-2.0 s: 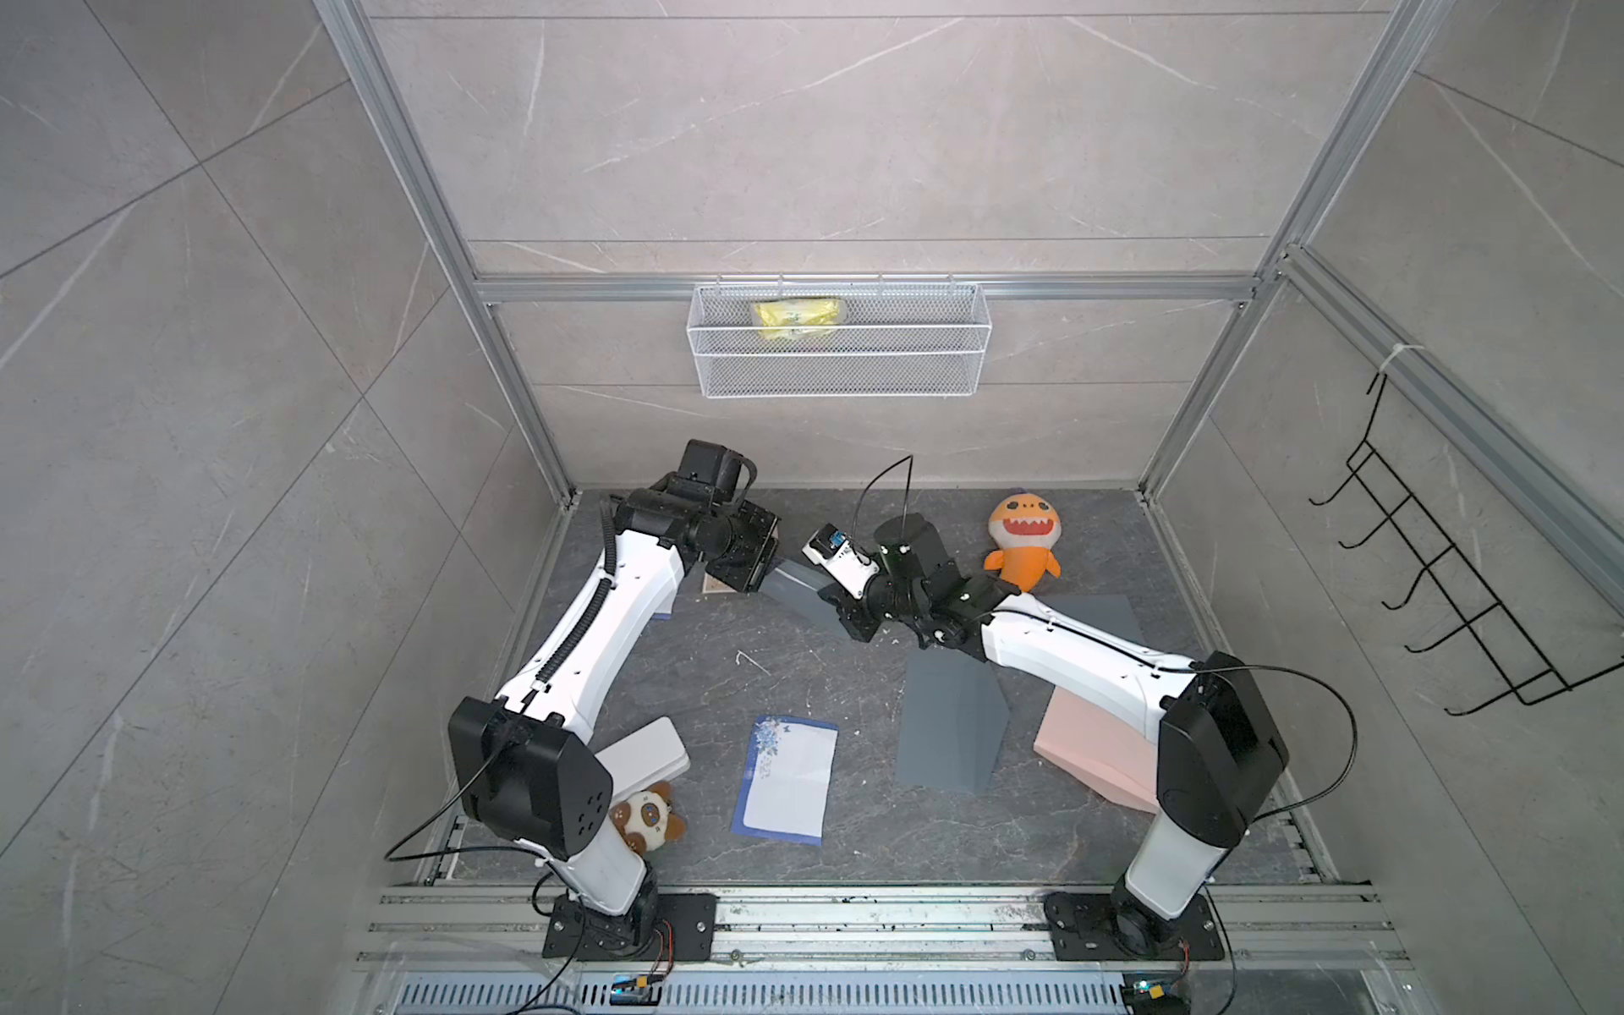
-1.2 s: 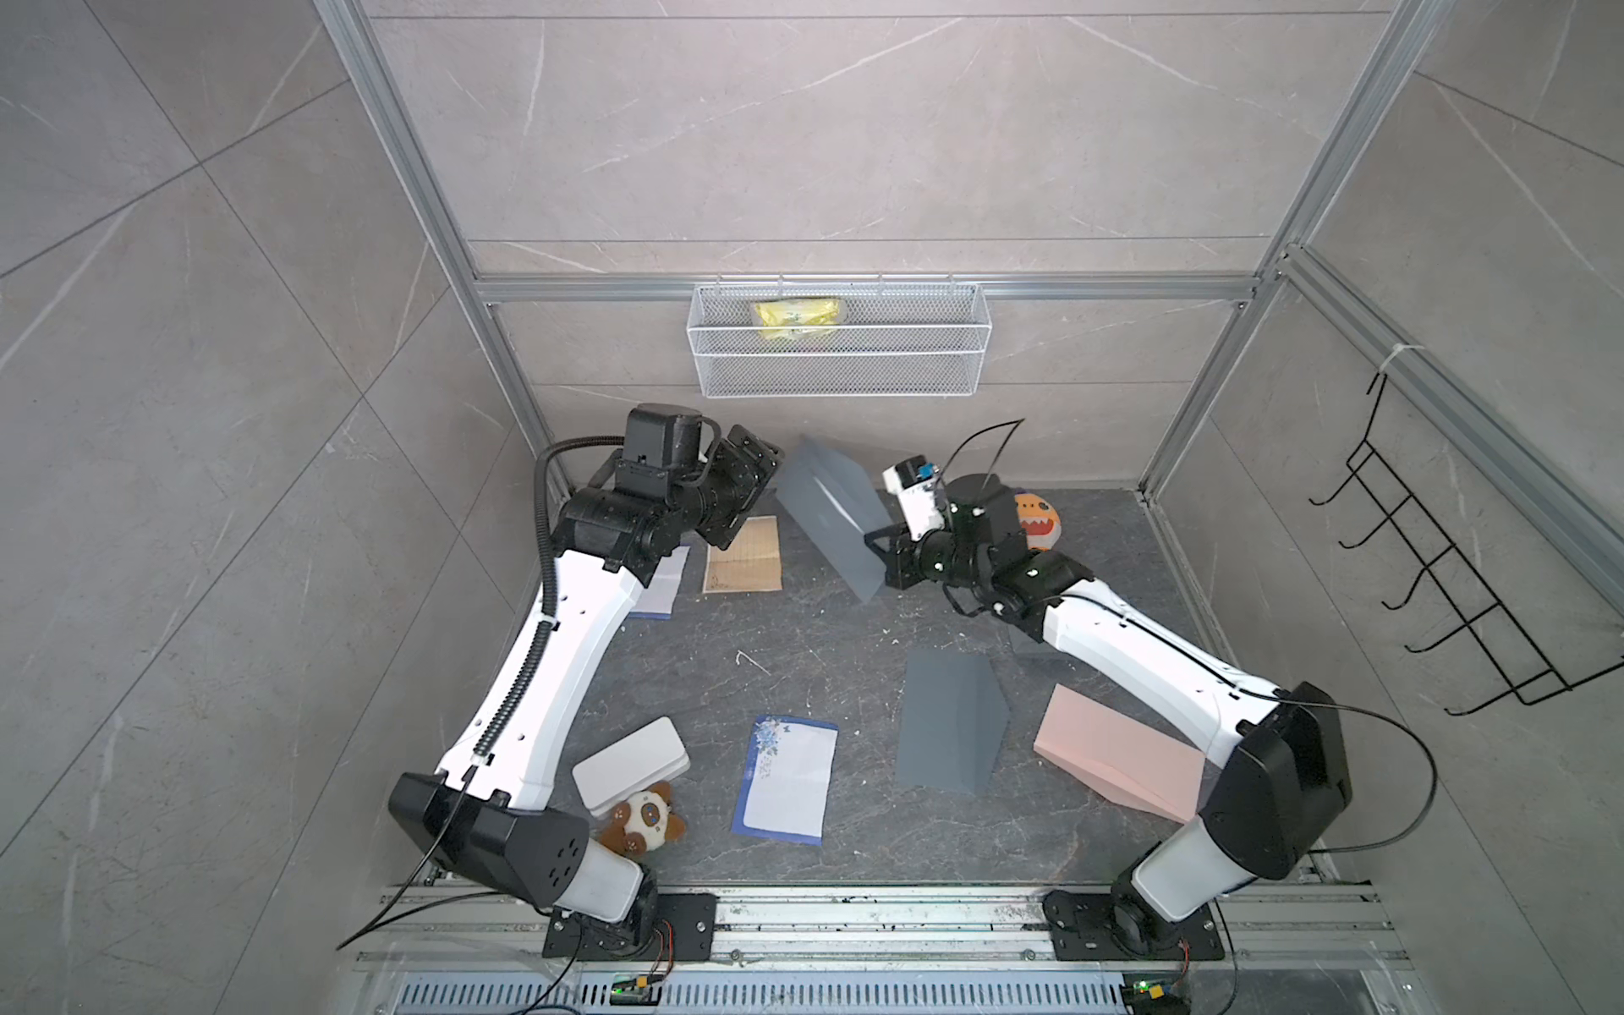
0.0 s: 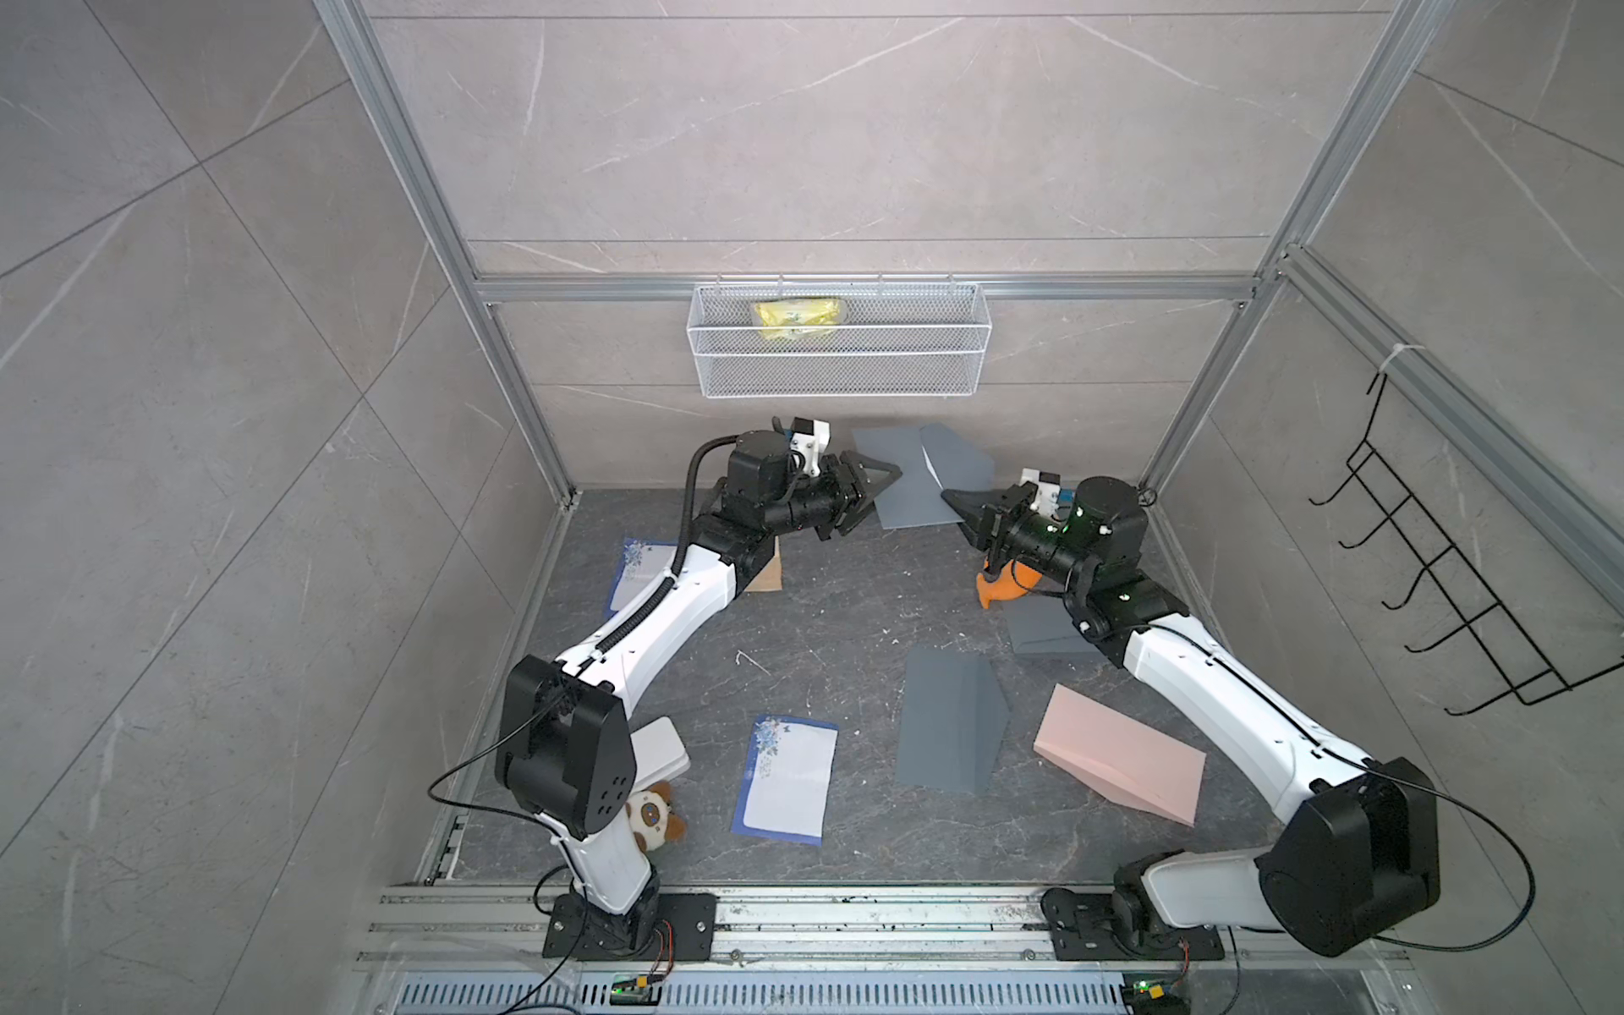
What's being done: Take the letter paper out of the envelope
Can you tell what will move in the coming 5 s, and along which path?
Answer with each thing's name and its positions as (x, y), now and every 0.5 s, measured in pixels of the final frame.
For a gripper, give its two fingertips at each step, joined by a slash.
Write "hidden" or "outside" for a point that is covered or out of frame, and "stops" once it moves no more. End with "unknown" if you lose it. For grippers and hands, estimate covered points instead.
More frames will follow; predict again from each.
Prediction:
gray envelope: (924, 475) (924, 465) (927, 456) (933, 450) (938, 446) (941, 445) (944, 444) (944, 459) (976, 476) (968, 512) (951, 520)
white letter paper with blue border: (908, 475) (908, 465) (912, 456) (918, 450) (922, 446) (926, 445) (929, 444) (929, 457) (957, 476) (953, 516) (938, 527)
robot's left gripper: (885, 494)/(900, 472) (899, 471)/(899, 471) (901, 449)/(901, 448) (906, 446)/(906, 445) (917, 442)/(917, 441) (920, 438)/(920, 437) (921, 439)/(921, 439) (913, 459)/(917, 447) (867, 477)/(890, 459) (926, 458)/(943, 450) (942, 484)/(957, 478)
robot's right gripper: (943, 494)/(942, 497) (942, 499)/(941, 501) (970, 474)/(970, 499) (969, 474)/(970, 500) (955, 475)/(955, 501) (950, 472)/(946, 495) (950, 480)/(948, 489) (952, 493)/(952, 495) (985, 513)/(986, 514) (972, 550)/(974, 550) (959, 556)/(961, 557)

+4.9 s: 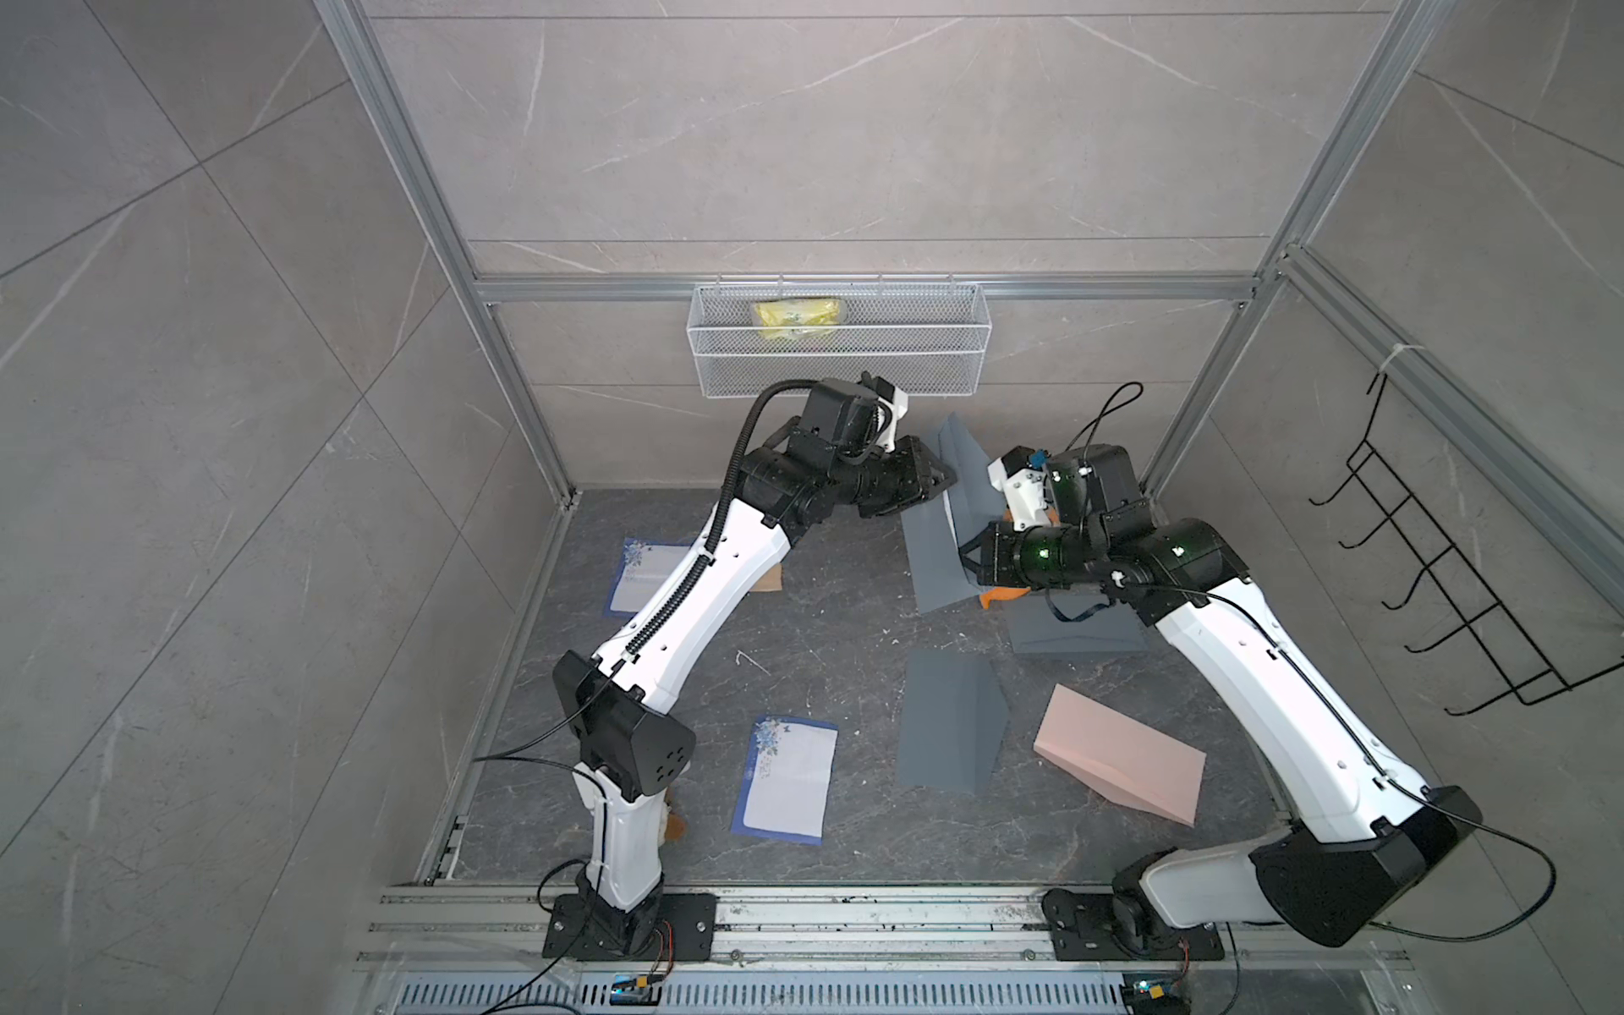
gray envelope: (952, 520) (949, 518) (952, 518) (954, 523) (957, 525) (954, 518) (942, 531) (932, 545) (924, 543) (922, 542) (944, 550)
white letter paper with blue border: (939, 528) (936, 525) (939, 526) (941, 530) (944, 533) (946, 530) (934, 537) (922, 543) (914, 539) (903, 525) (888, 499)
robot's left gripper: (941, 484)/(956, 477) (945, 486)/(958, 480) (952, 497)/(965, 492) (947, 503)/(961, 498) (941, 508)/(955, 504) (925, 520)/(941, 515) (908, 527)/(926, 522) (902, 526)/(903, 526) (899, 520)/(900, 520) (885, 505)/(886, 504) (857, 467)/(857, 467)
robot's right gripper: (959, 556)/(961, 556) (956, 554)/(958, 554) (957, 555)/(960, 555) (958, 559)/(961, 560) (961, 564)/(963, 564) (961, 568)/(964, 567) (958, 574)/(961, 572) (955, 574)/(959, 573) (946, 577)/(949, 576) (947, 577)/(950, 576) (952, 591)/(955, 591)

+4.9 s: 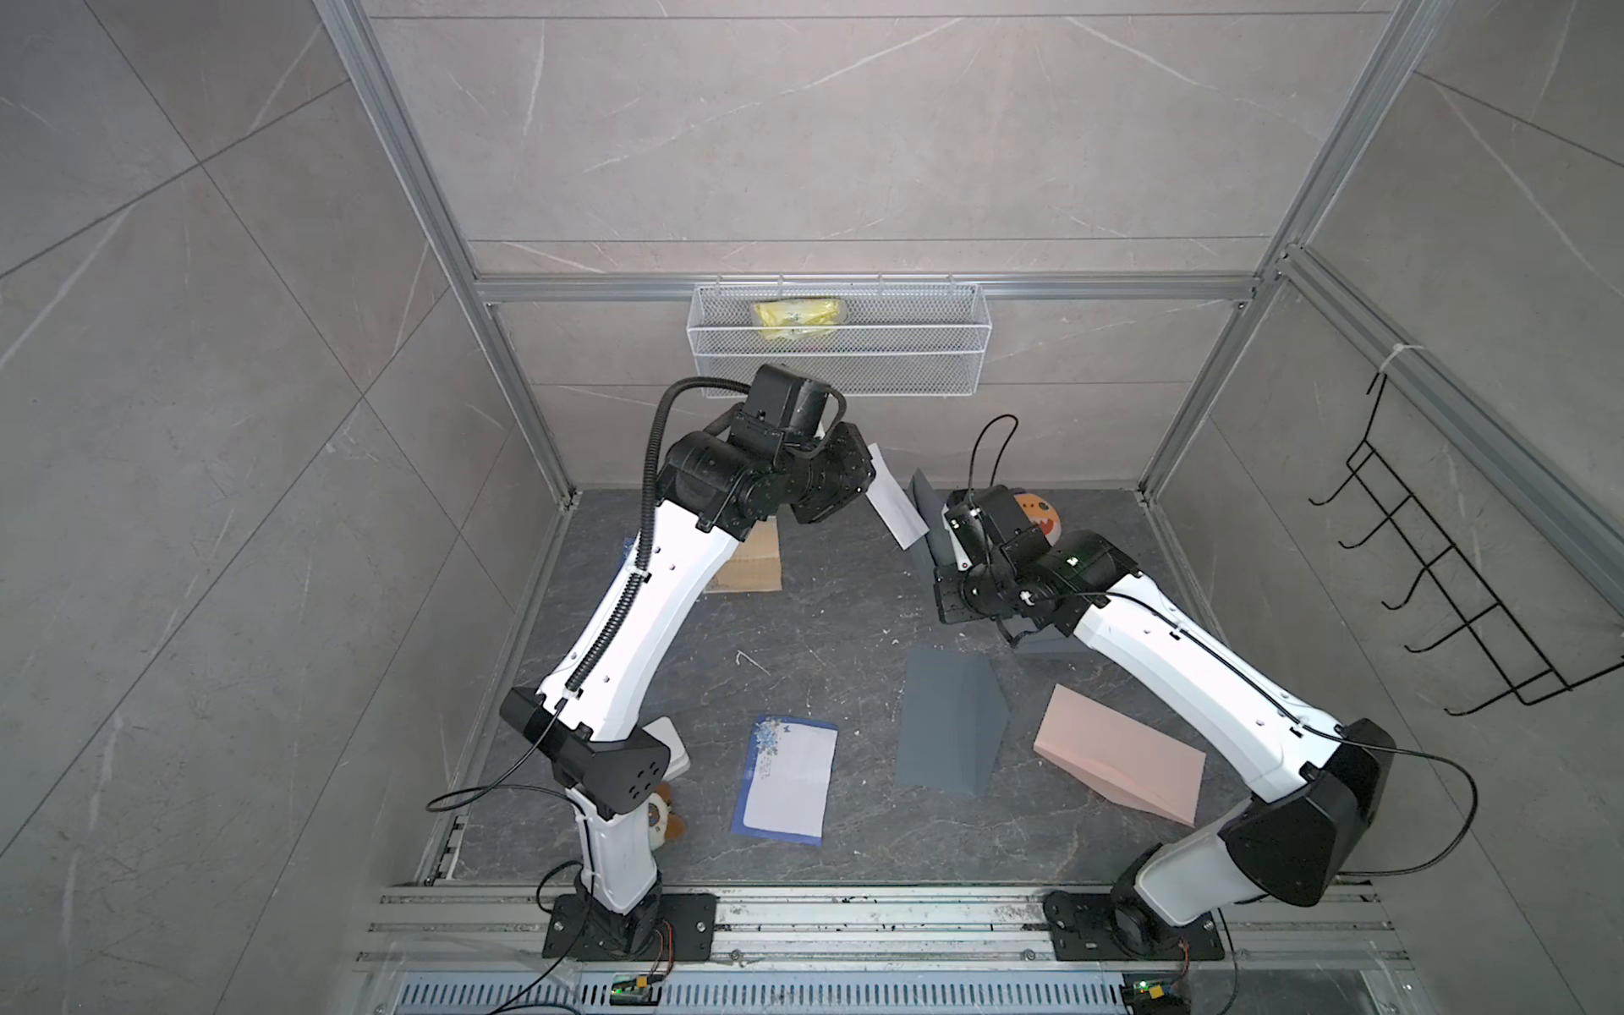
gray envelope: (946, 548) (934, 558) (923, 564) (921, 567) (918, 574) stops
white letter paper with blue border: (893, 495) (868, 518) (843, 543) (844, 540) (852, 536) (860, 533) (913, 533) (936, 534) stops
robot's left gripper: (869, 474)/(869, 473) (844, 498)/(845, 498) (822, 527)/(822, 527) (820, 527)/(820, 527) (823, 529)/(823, 529) (839, 518)/(839, 517) (894, 514)/(894, 514) (917, 519)/(917, 519) stops
robot's right gripper: (950, 590)/(953, 590) (936, 584)/(938, 585) (923, 580)/(925, 583) (935, 585)/(944, 594) (952, 587)/(968, 596) (974, 524)/(996, 549) (988, 519)/(987, 550) (982, 515)/(978, 544) stops

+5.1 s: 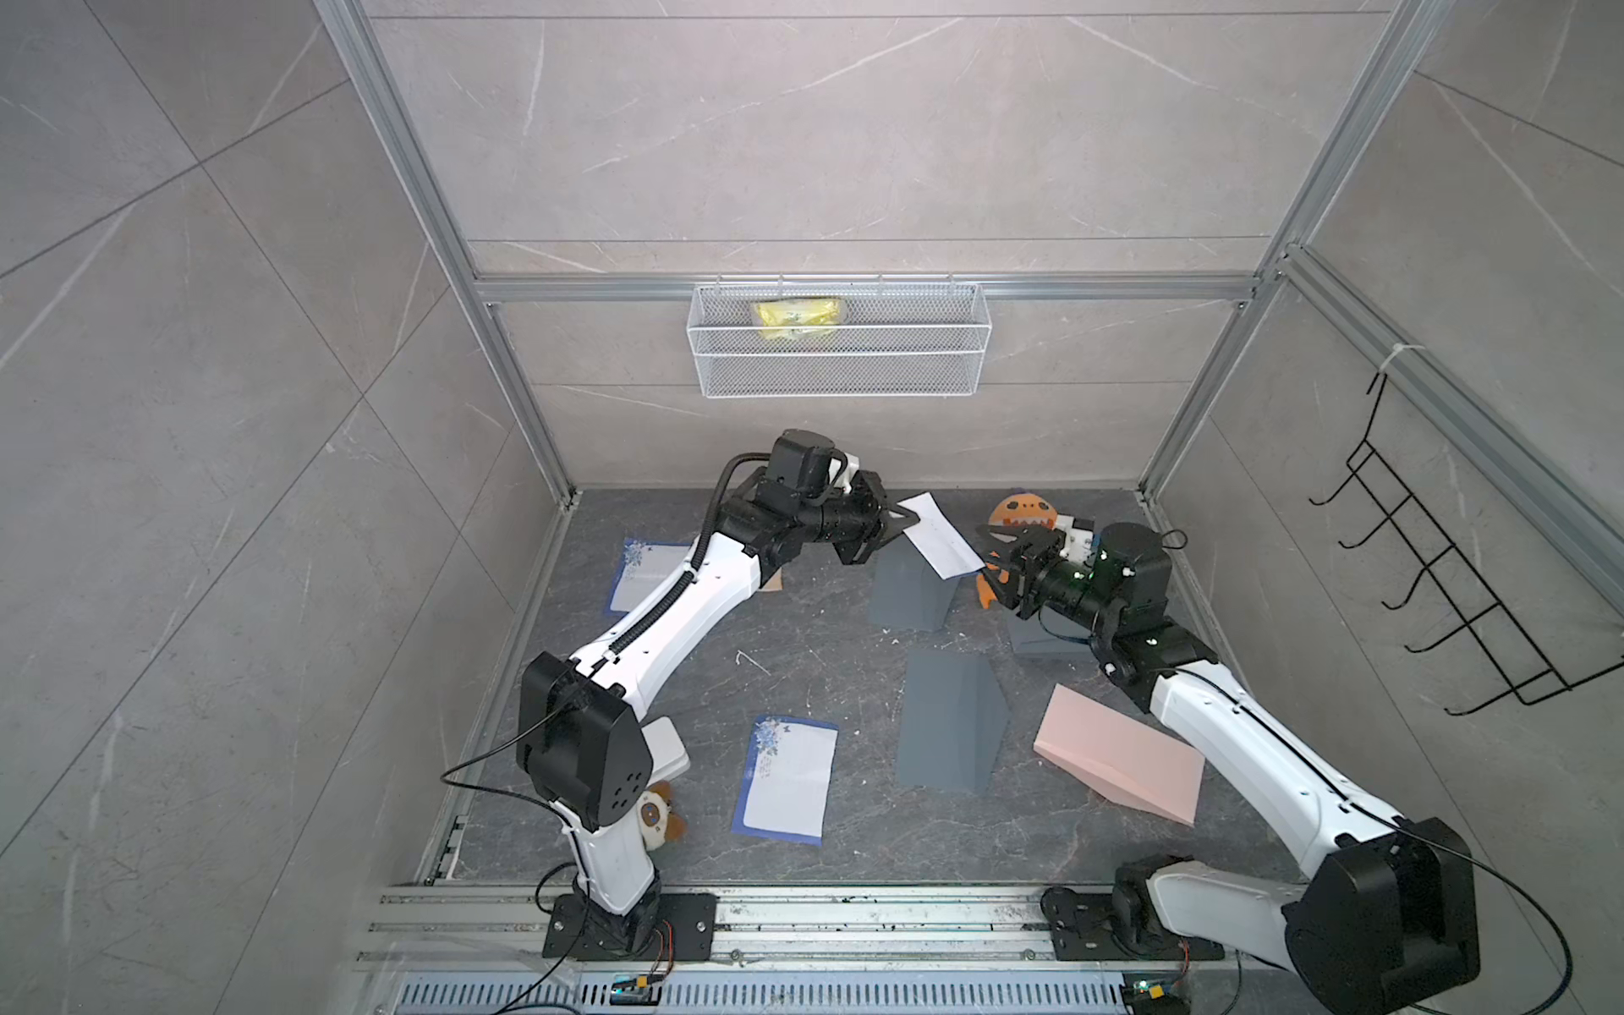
white letter paper with blue border: (939, 535) (939, 535) (944, 538) (946, 550) (949, 548) (953, 536) (937, 539) (910, 531) (884, 522) stops
robot's left gripper: (916, 519)/(916, 519) (918, 518)/(918, 518) (920, 522)/(921, 522) (925, 534)/(925, 533) (929, 532)/(929, 531) (899, 530)/(931, 501) (854, 492)/(882, 486) (868, 522)/(888, 518) (871, 523)/(883, 520) (871, 526)/(877, 524) (870, 525)/(870, 525)
robot's right gripper: (977, 528)/(975, 555) (973, 536)/(972, 560) (972, 536)/(971, 557) (967, 541)/(967, 557) (957, 549)/(957, 561) (962, 541)/(962, 544) (951, 526)/(952, 527) (918, 533)/(919, 534) (901, 511)/(901, 512) stops

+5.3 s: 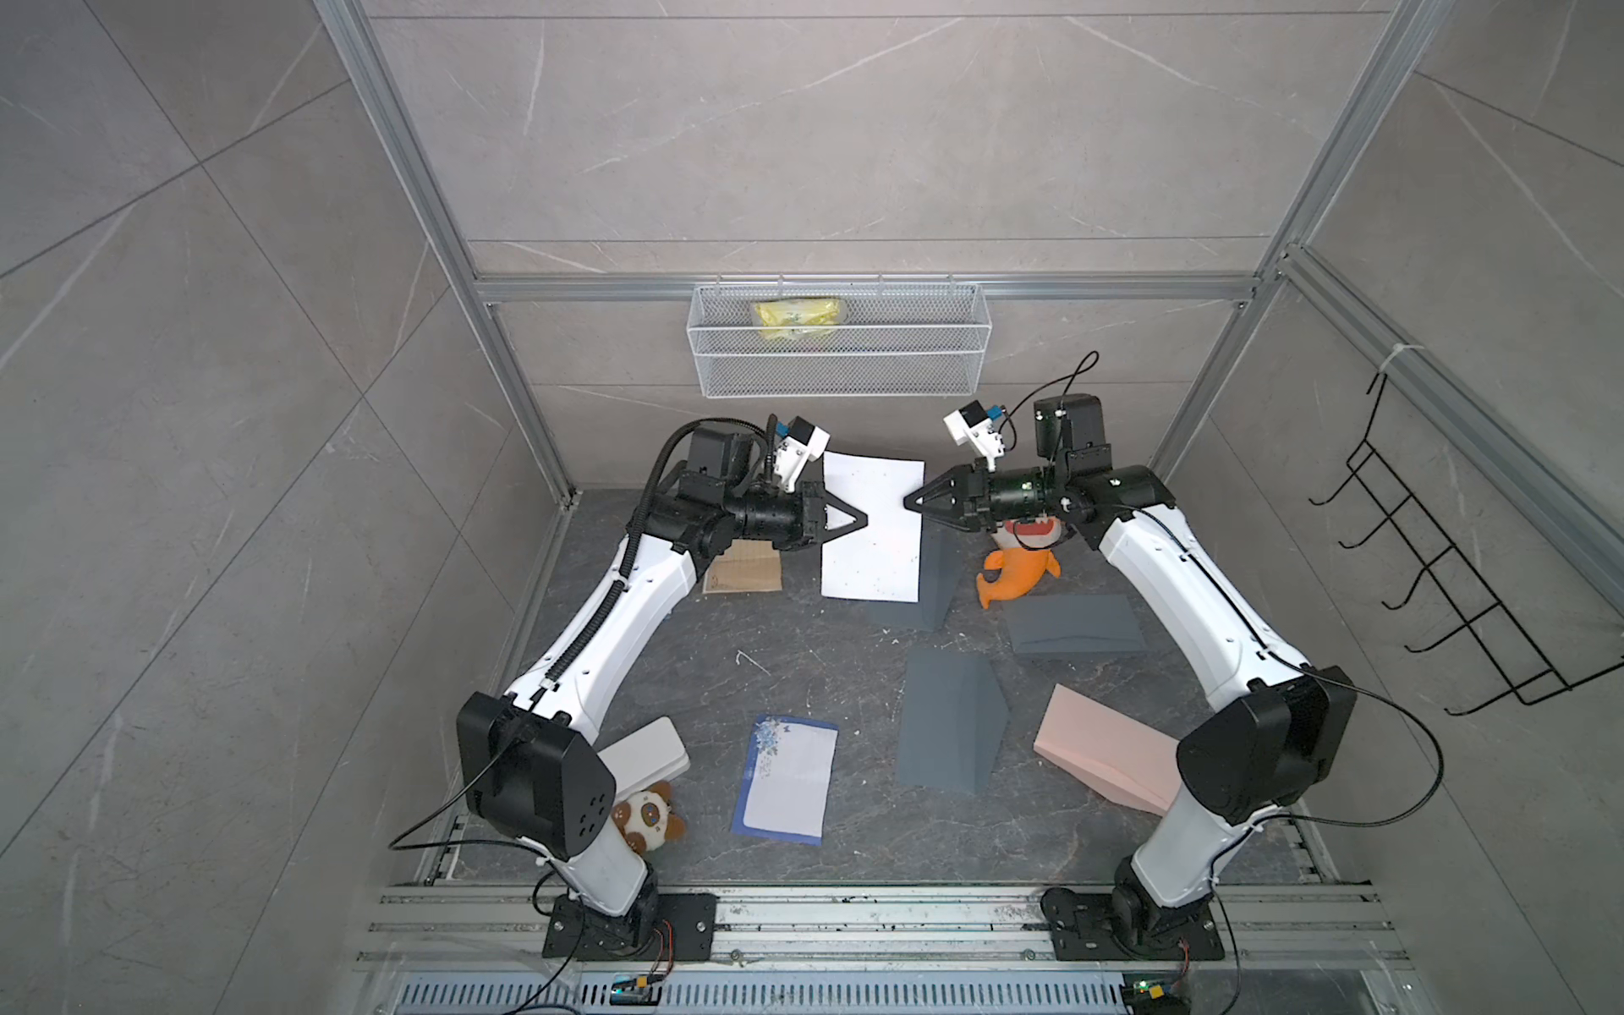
white letter paper with blue border: (873, 528) hidden hidden hidden hidden hidden (815, 642) stops
robot's left gripper: (864, 521)/(865, 521) (829, 530)/(829, 530) (801, 580)/(801, 580) (809, 626)/(809, 627) (821, 634)/(821, 634) (821, 635)/(824, 637) (816, 627)/(842, 641) (822, 615)/(880, 620) (764, 581)/(820, 553) (697, 607)/(759, 577) (573, 663)/(647, 642)
robot's right gripper: (905, 503)/(908, 507) (956, 503)/(972, 507) (981, 554)/(1003, 555) (988, 606)/(1009, 609) (975, 641)/(1013, 655) (972, 636)/(1022, 659) (972, 641)/(1022, 665) (974, 635)/(1023, 659) (960, 630)/(1011, 644) (974, 630)/(1033, 638) (1055, 615)/(1134, 622)

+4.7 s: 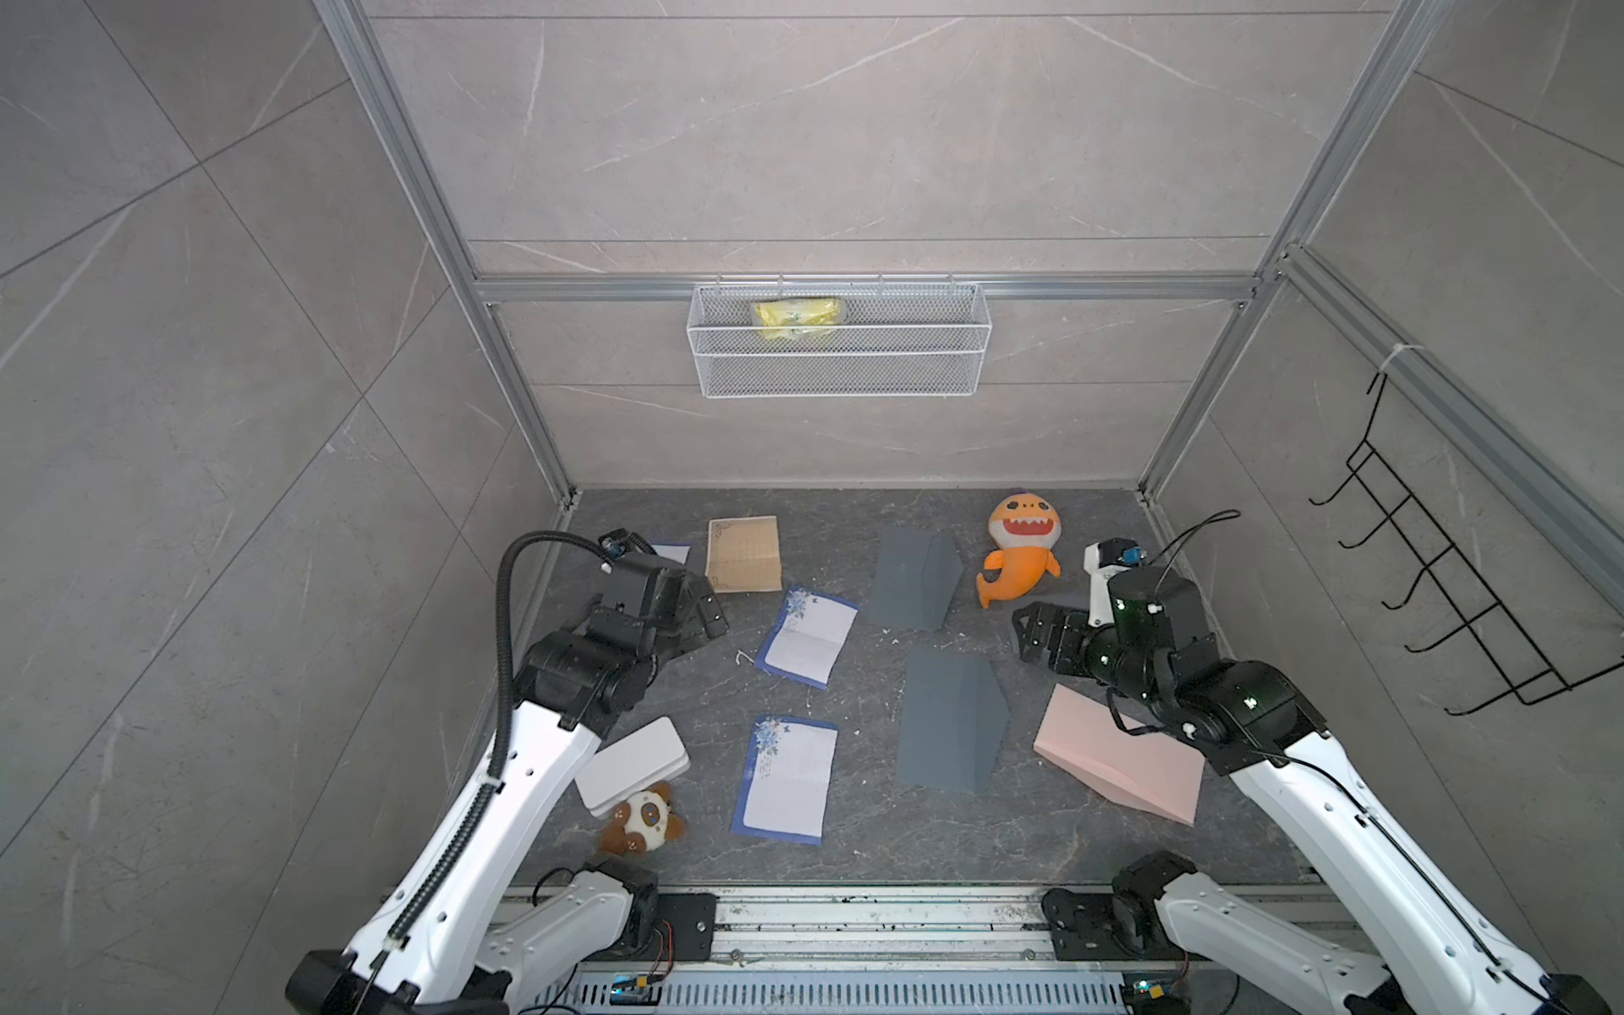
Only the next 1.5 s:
robot's left gripper: (636, 629)/(705, 599) (563, 681)/(633, 662) (590, 675)/(652, 658) (599, 664)/(659, 648)
robot's right gripper: (1017, 616)/(1086, 626) (1051, 634)/(1128, 636) (1026, 642)/(1094, 642) (1026, 634)/(1091, 635)

